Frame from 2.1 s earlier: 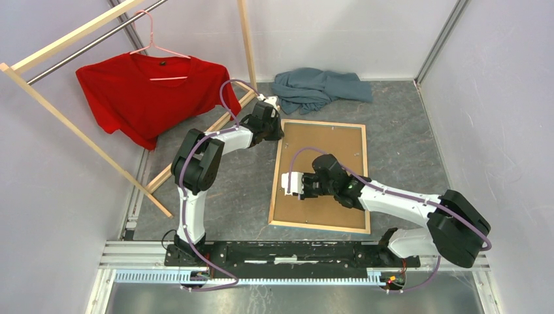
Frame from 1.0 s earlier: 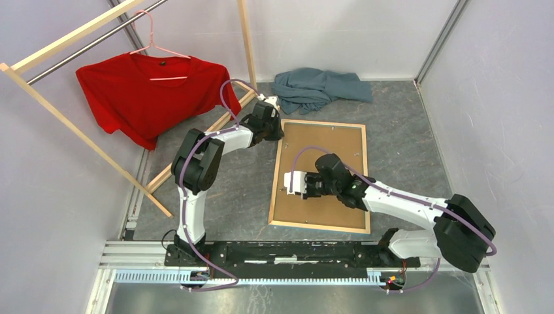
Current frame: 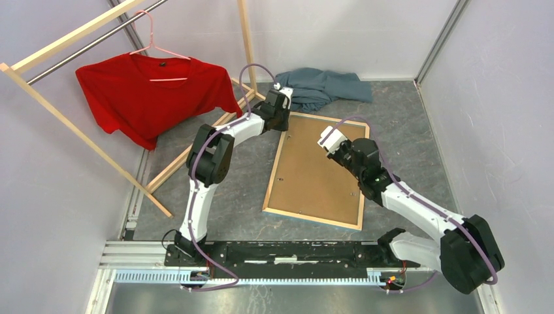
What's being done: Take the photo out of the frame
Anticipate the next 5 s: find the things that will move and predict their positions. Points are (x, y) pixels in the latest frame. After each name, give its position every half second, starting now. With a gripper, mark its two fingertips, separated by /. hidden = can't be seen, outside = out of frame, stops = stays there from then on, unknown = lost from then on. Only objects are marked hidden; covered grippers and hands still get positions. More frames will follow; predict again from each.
wooden picture frame: (320, 168) (319, 171) (319, 171) (318, 171) (318, 170) (314, 169) (306, 169) (303, 171) (301, 173) (303, 174) (308, 175)
robot's left gripper: (285, 126)/(288, 127) (281, 129)/(286, 130) (273, 139)/(285, 143) (269, 155)/(279, 158) (274, 158)/(279, 160) (271, 152)/(274, 154) (266, 151)/(269, 156) (264, 152)/(267, 157) (259, 157)/(261, 161) (264, 161)/(265, 165) (269, 155)/(272, 161)
robot's right gripper: (333, 142)/(336, 140) (333, 143)/(336, 140) (335, 142)/(338, 139) (337, 141)/(339, 138) (337, 141)/(340, 138) (338, 140)/(340, 138) (338, 139)/(341, 137) (338, 139)/(340, 137) (338, 139)/(340, 137) (339, 139)/(341, 136) (350, 139)/(353, 137)

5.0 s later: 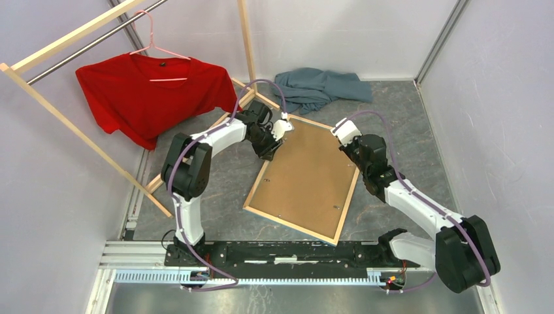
wooden picture frame: (308, 175) (312, 173) (319, 172) (319, 172) (319, 172) (319, 172) (309, 167) (299, 162) (292, 159) stops
robot's left gripper: (269, 154)/(272, 160) (276, 149)/(279, 155) (280, 142)/(286, 150) (257, 165)/(265, 175) (253, 182)/(258, 190) (254, 184)/(258, 189) (232, 158)/(236, 161) (229, 142)/(236, 146) (279, 157)/(284, 165) (341, 166)/(345, 174) (347, 173)/(352, 180)
robot's right gripper: (351, 139)/(354, 137) (356, 139)/(359, 137) (357, 139)/(360, 137) (355, 139)/(358, 137) (355, 138)/(358, 136) (355, 139)/(357, 137) (354, 139)/(356, 137) (353, 139)/(356, 137) (376, 130)/(379, 129) (397, 130)/(401, 130) (402, 129)/(406, 129)

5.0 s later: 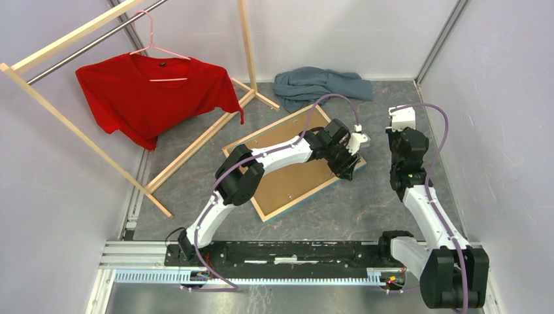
wooden picture frame: (292, 159) (292, 159) (292, 159) (292, 166) (292, 174) stops
robot's left gripper: (347, 173)/(352, 180) (348, 169)/(353, 176) (347, 168)/(352, 175) (348, 182)/(352, 189) (341, 206)/(343, 214) (331, 173)/(335, 183) (245, 143)/(254, 147) (223, 148)/(232, 150) (222, 152)/(232, 153) stops
robot's right gripper: (402, 129)/(406, 128) (397, 128)/(401, 128) (396, 128)/(400, 127) (395, 128)/(399, 127) (395, 128)/(399, 127) (395, 128)/(399, 128) (381, 129)/(385, 128) (322, 154)/(324, 151) (266, 165)/(266, 161) (251, 171)/(251, 167) (249, 171)/(250, 168)

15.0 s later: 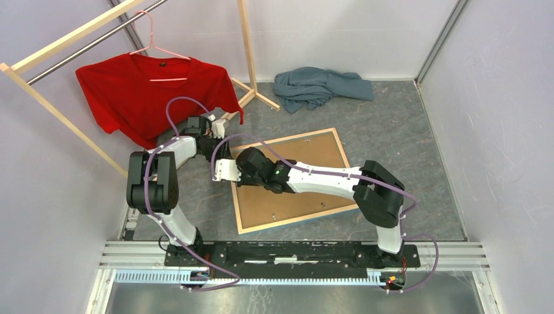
robot's left gripper: (229, 162)/(233, 162) (229, 161)/(233, 162) (234, 158)/(238, 159) (234, 158)/(239, 159) (232, 158)/(236, 159) (229, 153)/(237, 154) (230, 147)/(241, 151) (259, 137)/(269, 148) (275, 129)/(283, 140) (279, 136)/(284, 143) (280, 137)/(284, 143)
robot's right gripper: (250, 171)/(250, 167) (289, 144)/(290, 141) (341, 145)/(343, 142) (347, 170)/(348, 167) (351, 177)/(352, 174) (352, 172)/(354, 169) (351, 161)/(353, 158) (355, 148)/(357, 145) (353, 163)/(354, 160) (352, 167)/(354, 164) (353, 169)/(355, 166)

